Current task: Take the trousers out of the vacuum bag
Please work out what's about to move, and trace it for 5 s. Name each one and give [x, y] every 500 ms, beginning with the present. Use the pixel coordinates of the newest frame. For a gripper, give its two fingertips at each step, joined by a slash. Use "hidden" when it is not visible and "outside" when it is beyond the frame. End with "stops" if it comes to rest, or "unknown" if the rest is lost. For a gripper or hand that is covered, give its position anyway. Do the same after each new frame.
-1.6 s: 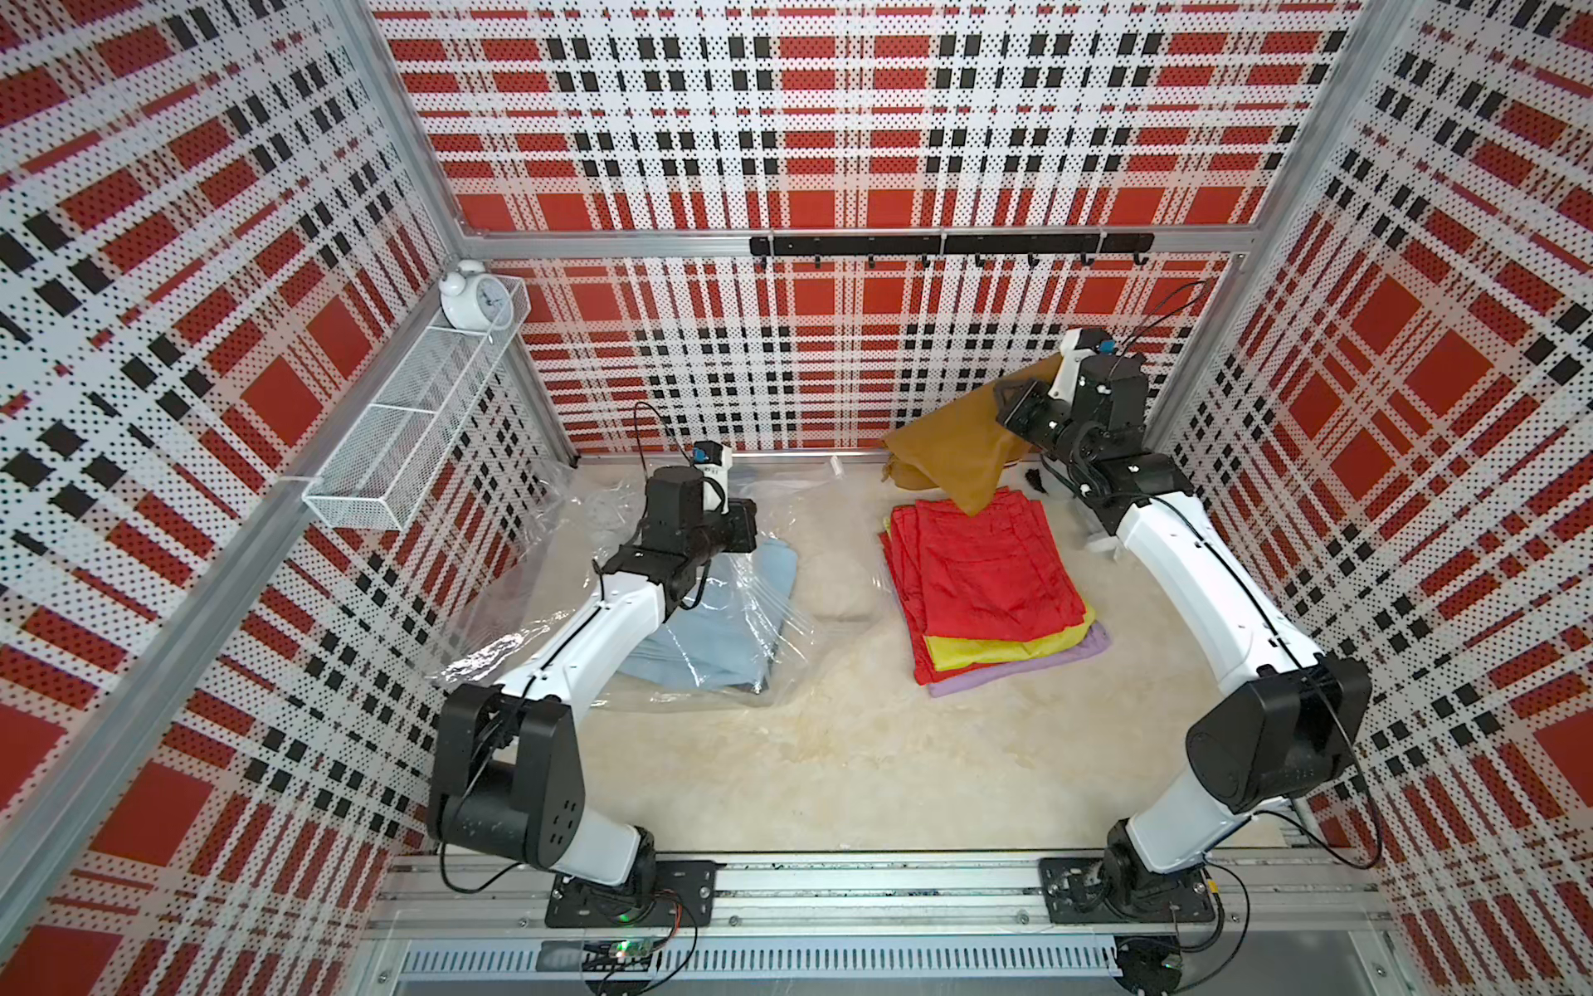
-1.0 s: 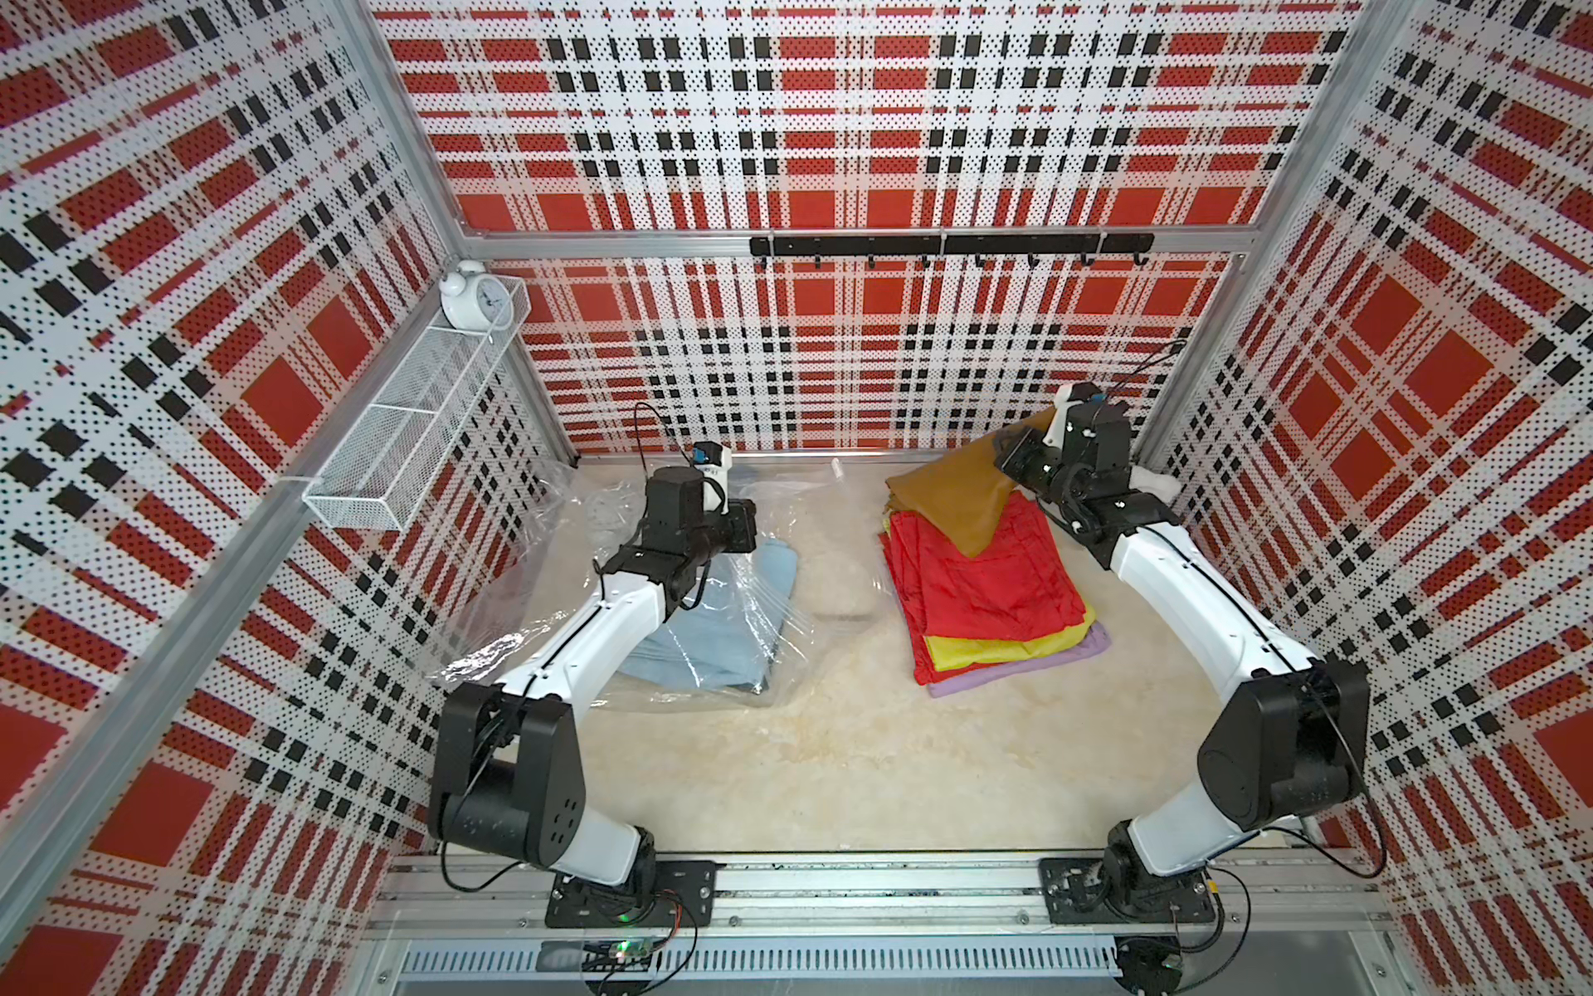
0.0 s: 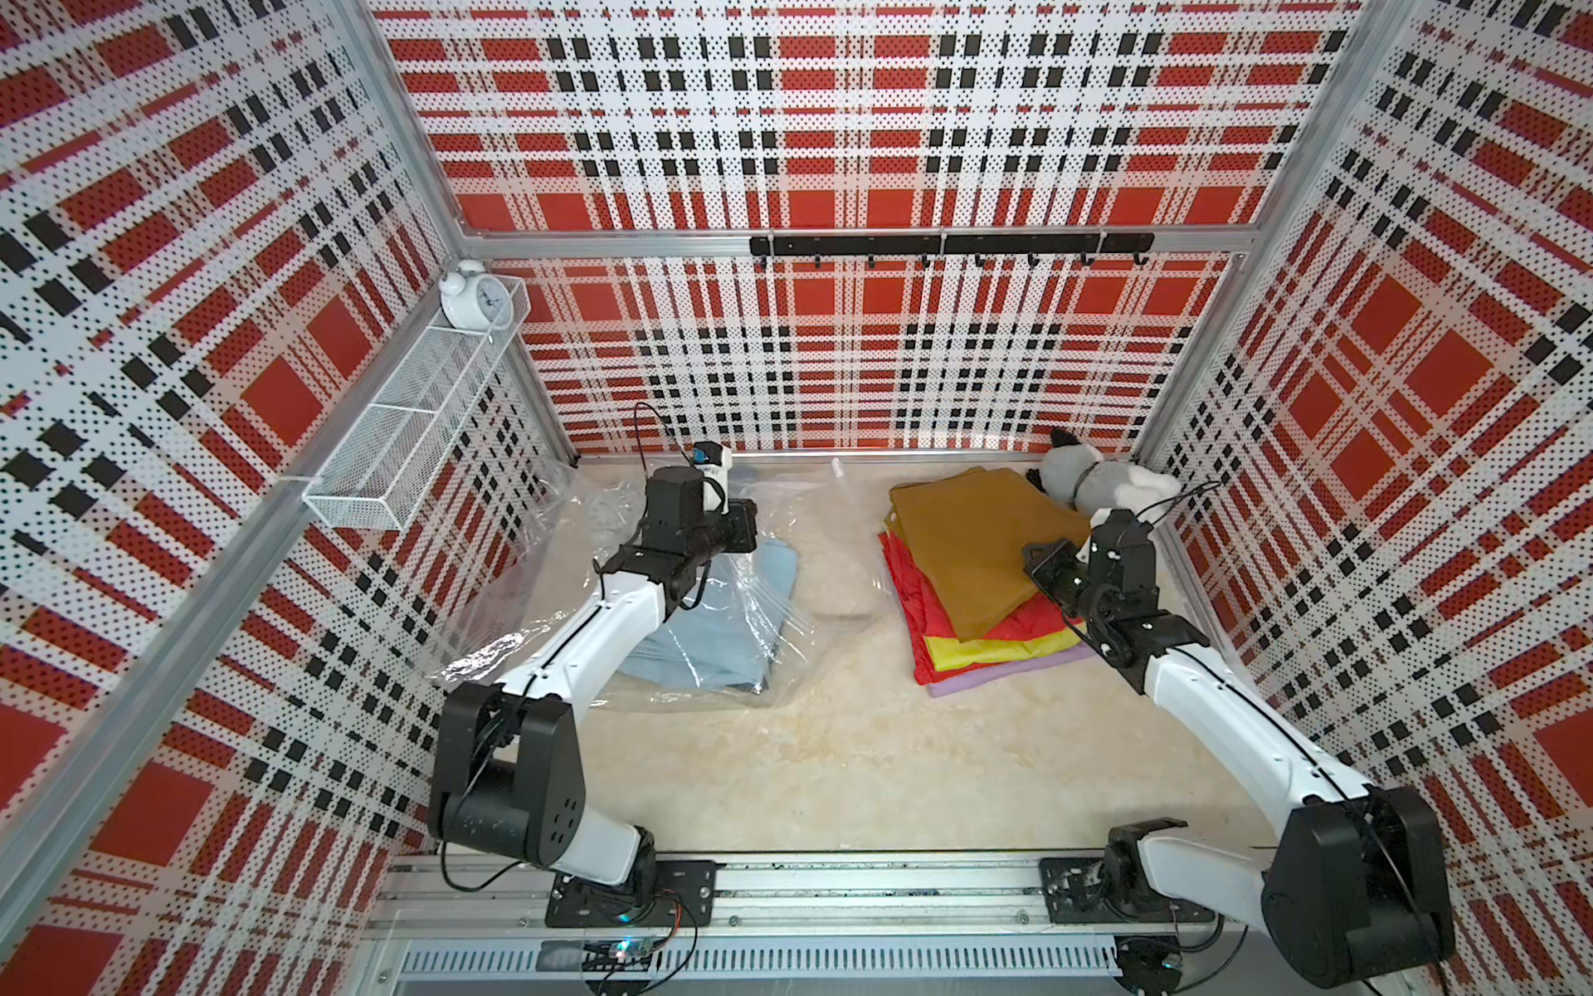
robot's left gripper: [753, 509]/[755, 509] [759, 513]/[760, 513] [760, 514]/[761, 514] [761, 514]/[762, 514] [770, 494]/[771, 494] stops
robot's right gripper: [1026, 549]/[1029, 552] [1009, 571]/[1012, 575] [1002, 600]/[1015, 615] [1031, 609]/[1057, 623] [1016, 594]/[1047, 604] [986, 596]/[1015, 605] [835, 562]/[862, 563] [784, 578]/[808, 583] [774, 599]/[797, 605] [769, 595]/[779, 599] [765, 595]/[777, 599]

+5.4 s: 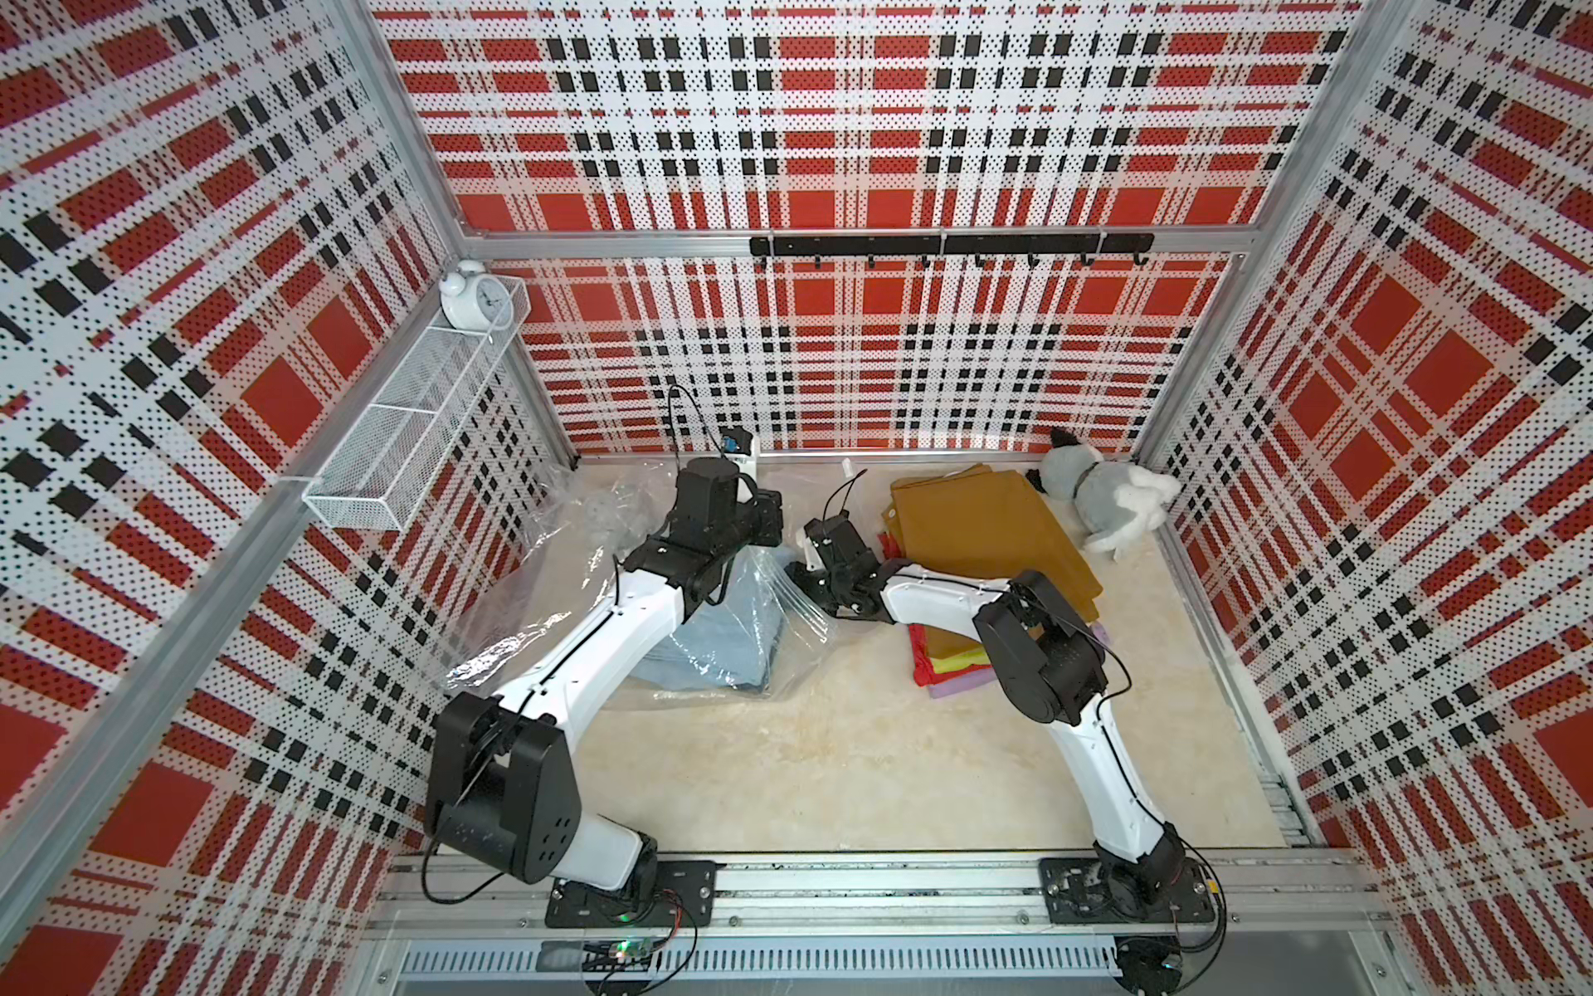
light blue trousers: [709, 618] [709, 618] [709, 616] [725, 604] [752, 592] [770, 599] [776, 606] [777, 608] [774, 608] [770, 608] [788, 582]
robot's right gripper: [764, 595]/[777, 599] [764, 591]/[777, 595] [765, 585]/[767, 586] [779, 564]/[782, 564] [820, 542]/[823, 542] [844, 575]/[848, 576] [836, 582]/[857, 589] [829, 596]/[853, 606] [817, 598]/[834, 609] [817, 598]/[822, 601] [801, 542]/[807, 543]

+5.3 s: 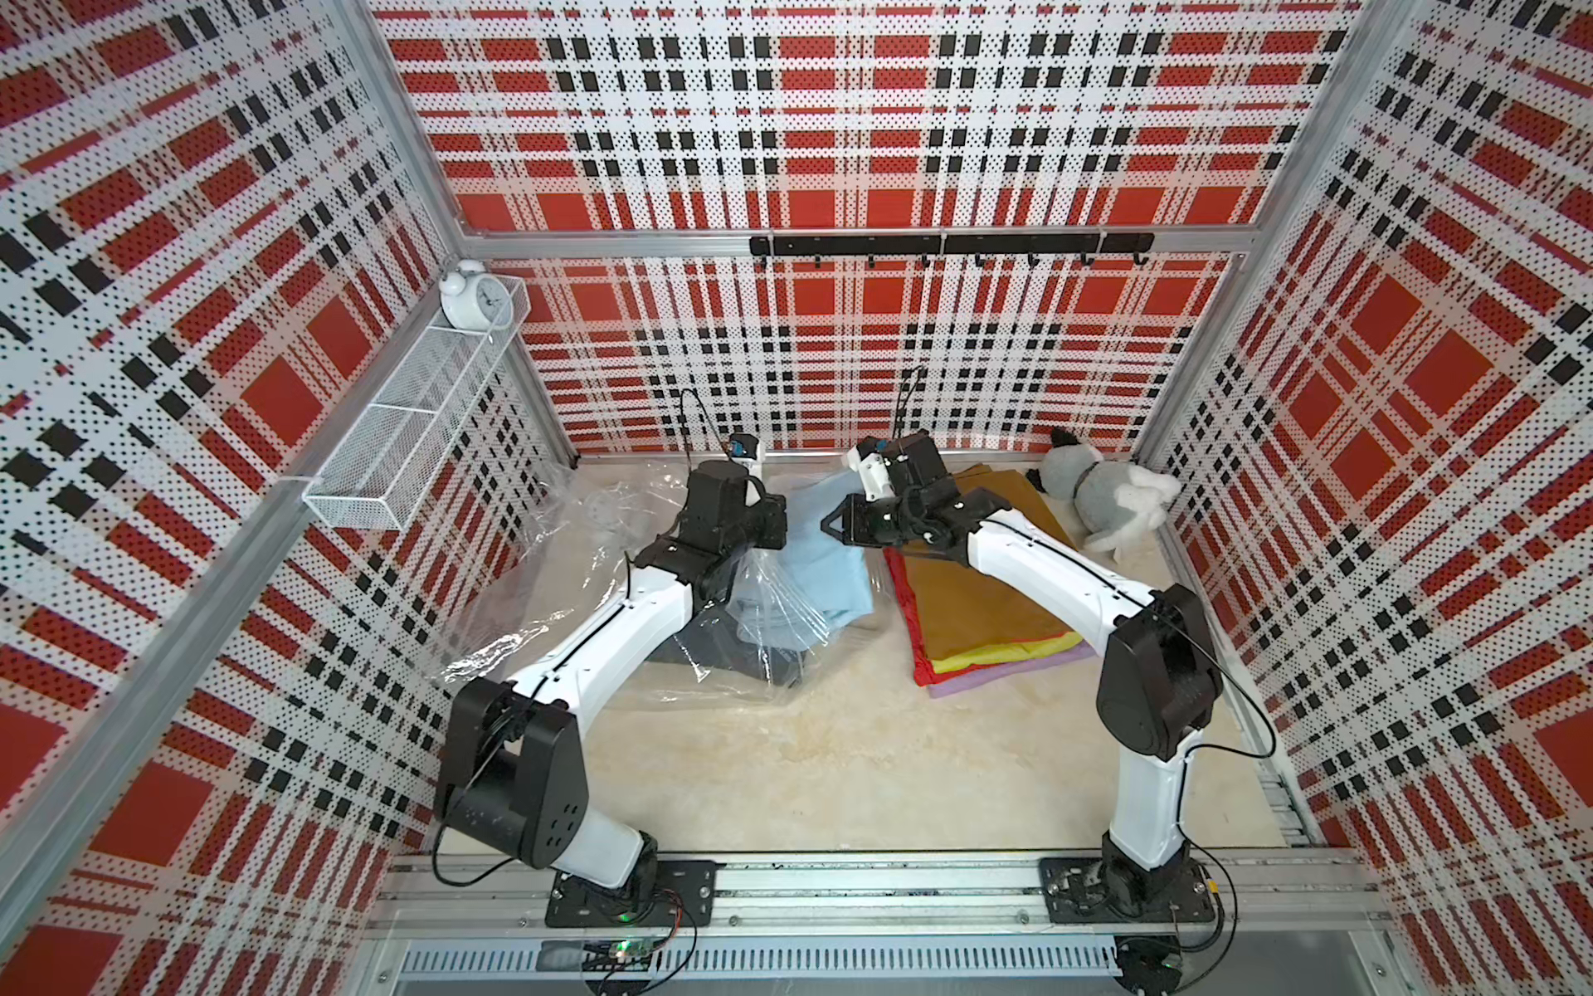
light blue trousers: [801, 563] [841, 530] [899, 486] [945, 438] [955, 449] [966, 487] [971, 514] [973, 530] [977, 540] stops
robot's right gripper: [823, 525]/[829, 525] [855, 492]/[861, 492] [923, 449]/[929, 451] [969, 389]/[975, 392] [979, 439]/[984, 442] [1012, 450]/[1018, 454] [1009, 507]/[1014, 511] [993, 559]/[1001, 564] [999, 591]/[1025, 607] [1035, 565]/[1065, 577] [1007, 595]/[1032, 604]

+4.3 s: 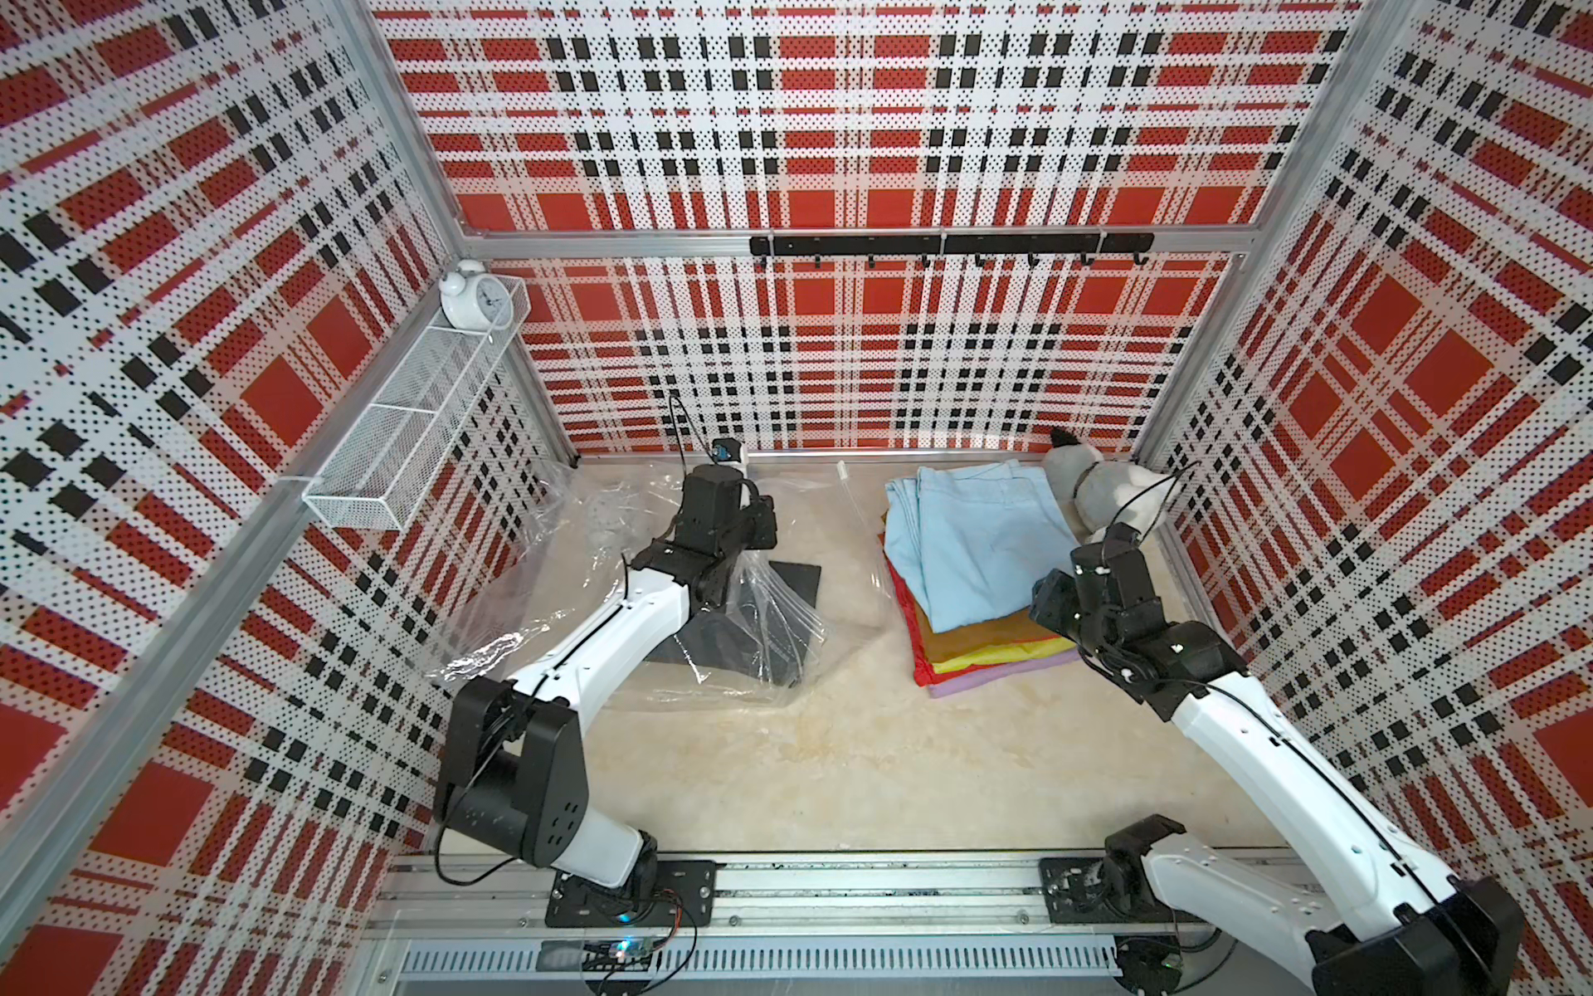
dark grey trousers: [737, 620] [737, 620] [737, 620] [737, 620] [737, 620] [737, 620] [737, 620] [737, 618] [756, 606] [787, 600] [791, 616]
robot's left gripper: [759, 505]/[760, 505] [759, 505]/[760, 505] [765, 501]/[766, 501] [769, 497]/[771, 497] [767, 495]/[768, 495] [765, 497]/[767, 497] [765, 497]/[766, 497] [764, 497]/[765, 497] [766, 497]/[767, 497] [809, 529]/[810, 529] [787, 565]/[788, 565]
robot's right gripper: [1037, 588]/[1066, 602] [1013, 582]/[1036, 590] [986, 578]/[1014, 586] [843, 592]/[871, 592] [793, 593]/[818, 598] [796, 605]/[822, 611] [789, 610]/[813, 616] [789, 610]/[790, 610] [809, 570]/[810, 570] [853, 588]/[854, 588] [850, 605]/[859, 606]

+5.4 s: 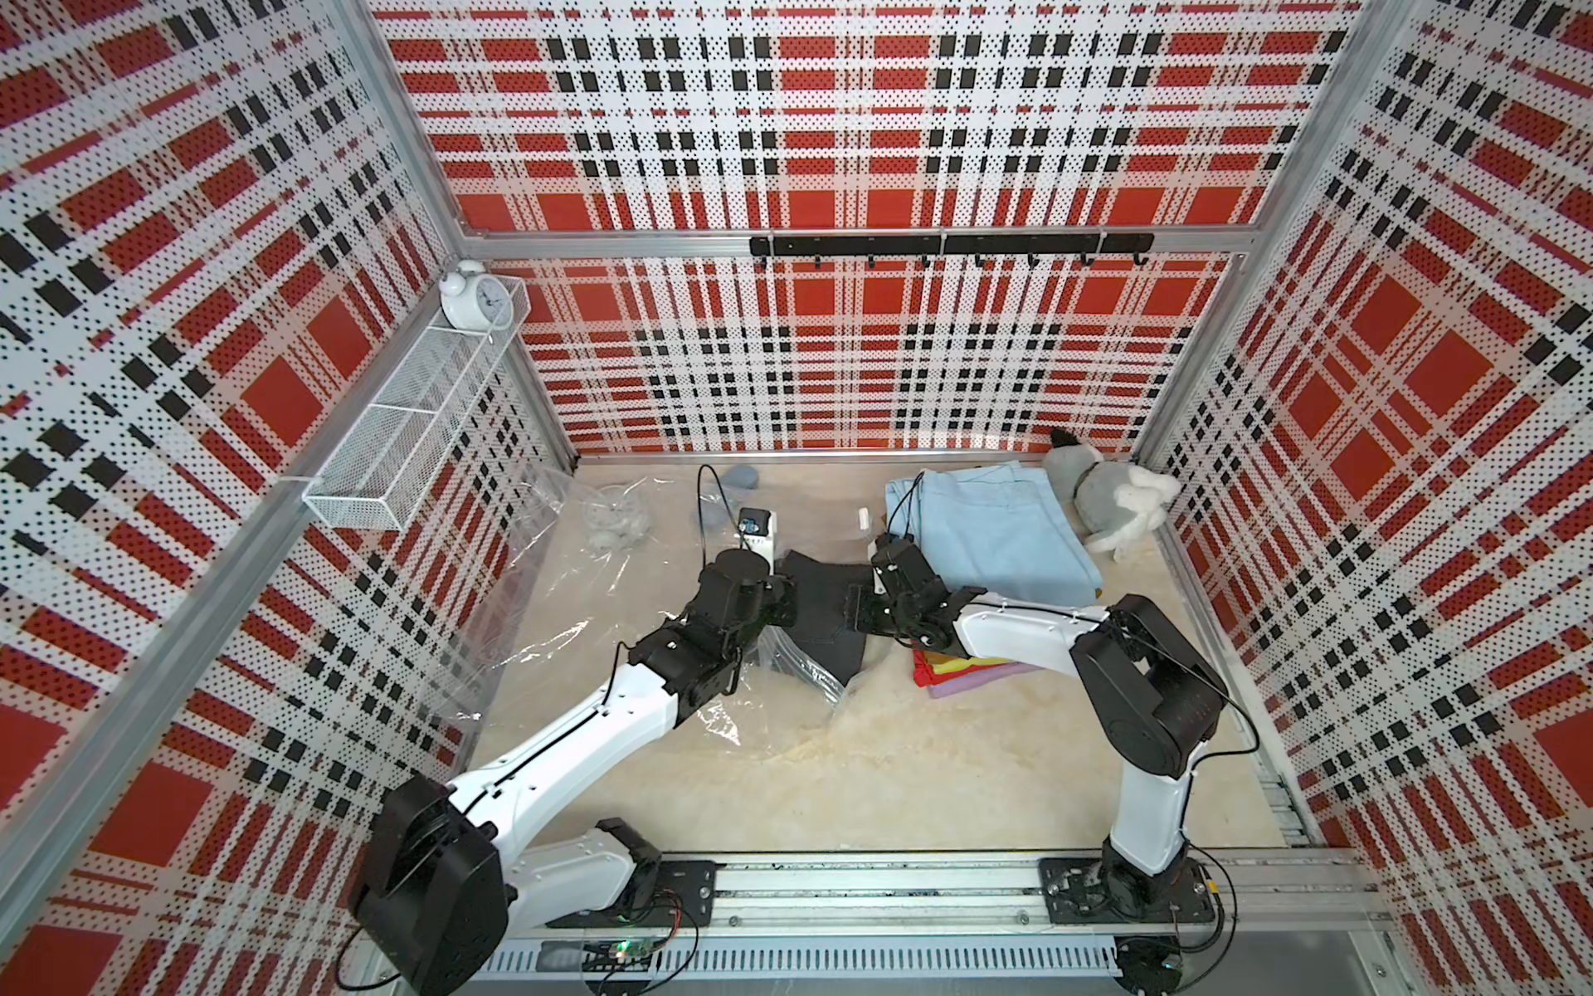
dark grey trousers: [789, 618] [785, 619] [770, 620] [756, 615] [781, 591] [817, 569] [850, 531] [879, 471] [908, 410] [933, 427] [963, 472]
robot's left gripper: [783, 564]/[784, 565] [781, 563]/[782, 563] [781, 563]/[782, 563] [773, 566]/[773, 566] [742, 563]/[743, 562] [716, 553]/[717, 553] [691, 538]/[692, 538] stops
robot's right gripper: [838, 608]/[864, 612] [830, 619]/[856, 624] [806, 614]/[822, 619] [805, 614]/[808, 615] [811, 573]/[813, 573] [830, 556]/[833, 555] [863, 523]/[866, 523] [901, 453]/[904, 453] [924, 381]/[927, 382] [944, 394]/[947, 395] [1006, 443]/[1009, 444]

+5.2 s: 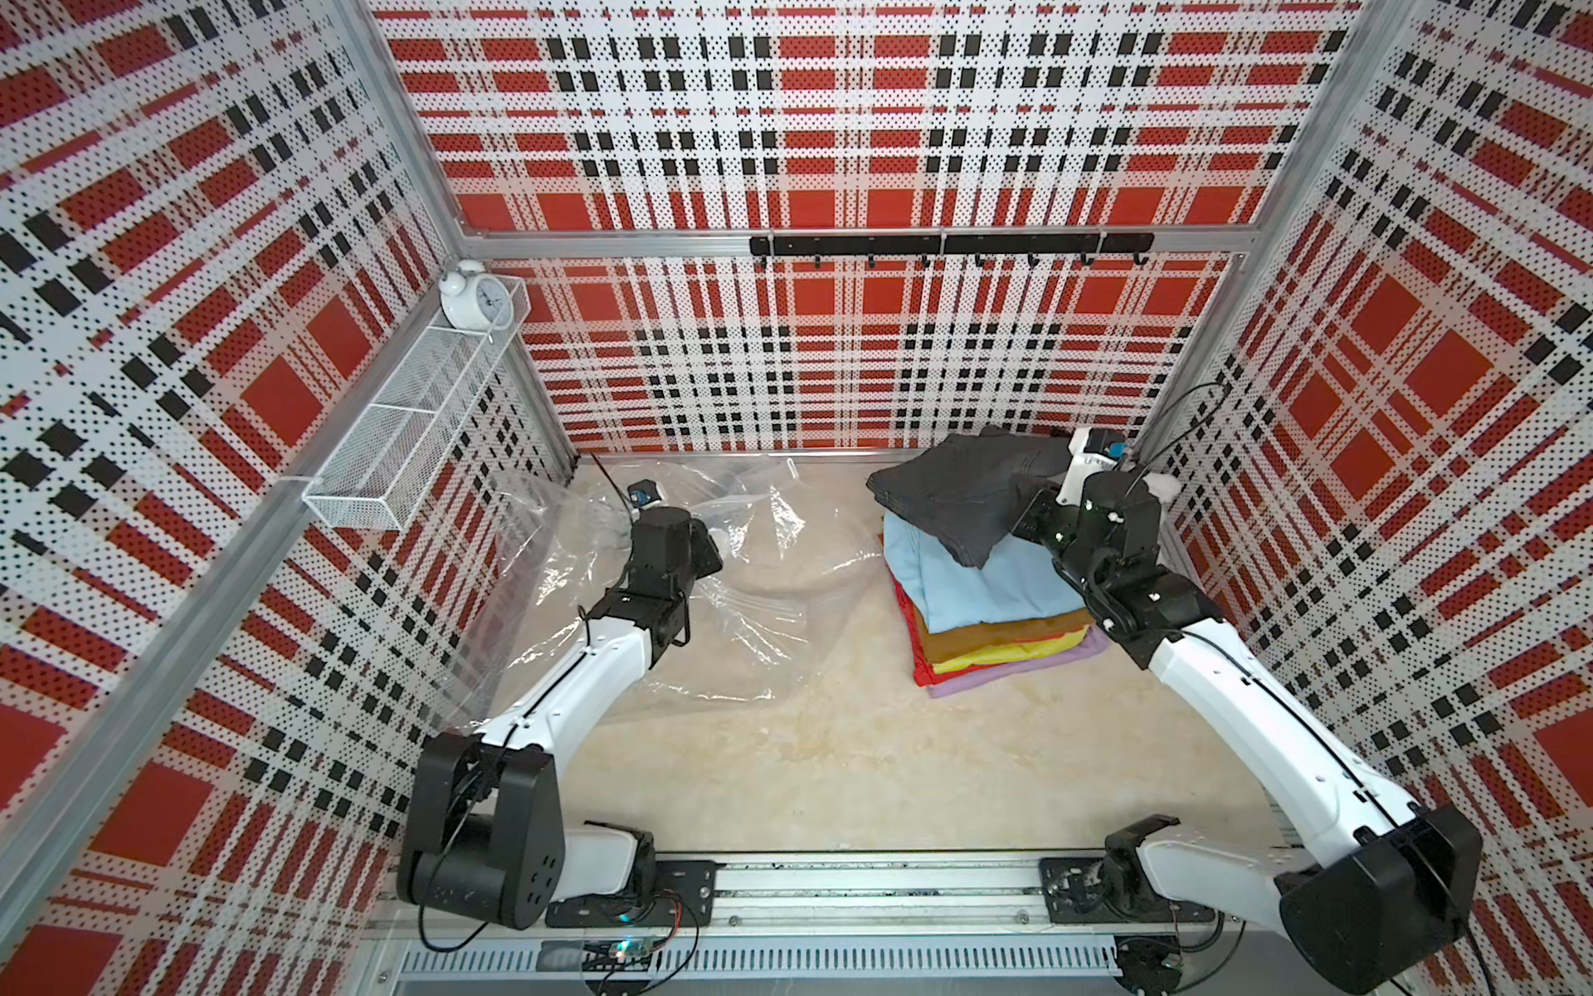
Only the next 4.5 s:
dark grey trousers: [973, 488] [981, 523] [983, 530] [981, 533] [976, 535] [965, 528] stops
robot's left gripper: [690, 535]/[691, 535] [693, 495]/[694, 494] stops
robot's right gripper: [1018, 478]/[1021, 479] [1038, 549]/[1041, 551] [1030, 569]/[1065, 588] [988, 601]/[1022, 616] [984, 609]/[985, 610] [950, 571]/[952, 572] [931, 606]/[958, 614] [937, 586]/[961, 586] [928, 569]/[957, 571] [947, 547]/[989, 548]

